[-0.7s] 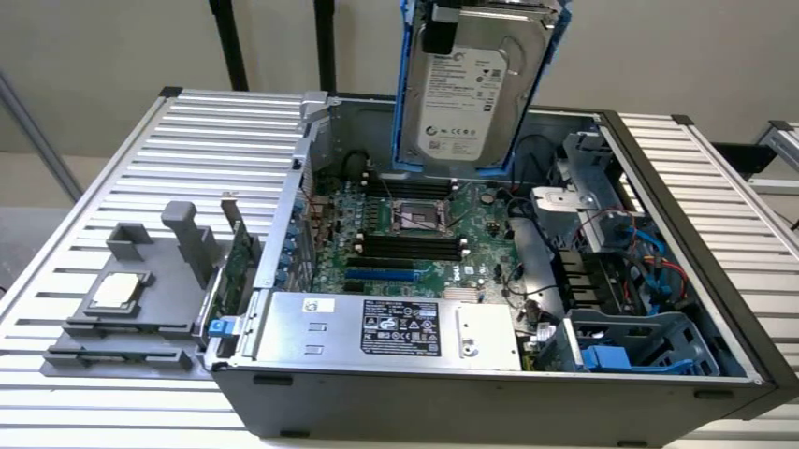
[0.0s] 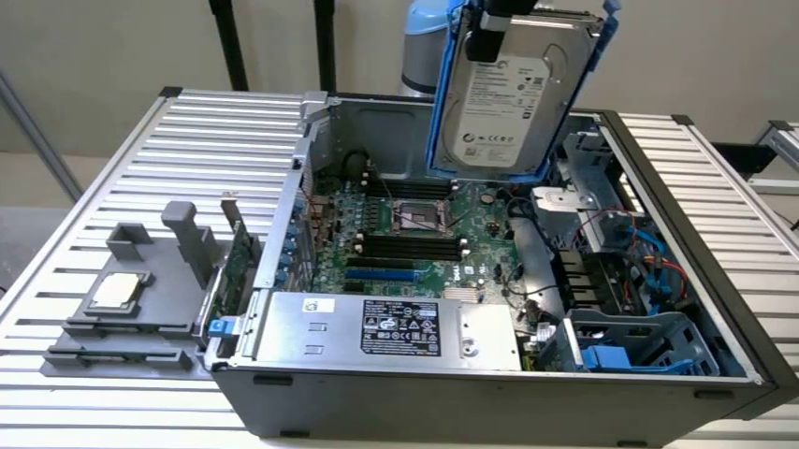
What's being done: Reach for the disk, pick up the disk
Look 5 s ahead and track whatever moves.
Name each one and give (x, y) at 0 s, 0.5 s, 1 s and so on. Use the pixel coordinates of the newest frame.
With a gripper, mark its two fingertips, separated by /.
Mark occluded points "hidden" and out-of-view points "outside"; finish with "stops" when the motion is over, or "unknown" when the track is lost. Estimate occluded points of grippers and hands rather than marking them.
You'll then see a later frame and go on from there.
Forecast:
hard drive in blue caddy: (513, 90) (543, 95) (572, 101) (602, 109) (630, 117) (654, 128) (672, 141) (690, 155) (703, 169) (709, 184) (715, 199)
robot gripper: (481, 60)/(482, 49) (513, 66)/(513, 55) (545, 74)/(544, 62) (578, 81)/(576, 69) (608, 90)/(604, 77) (635, 102)/(630, 88) (657, 116)/(651, 102) (679, 131)/(672, 116) (696, 146)/(688, 131) (707, 163)/(699, 147) (718, 179)/(709, 163)

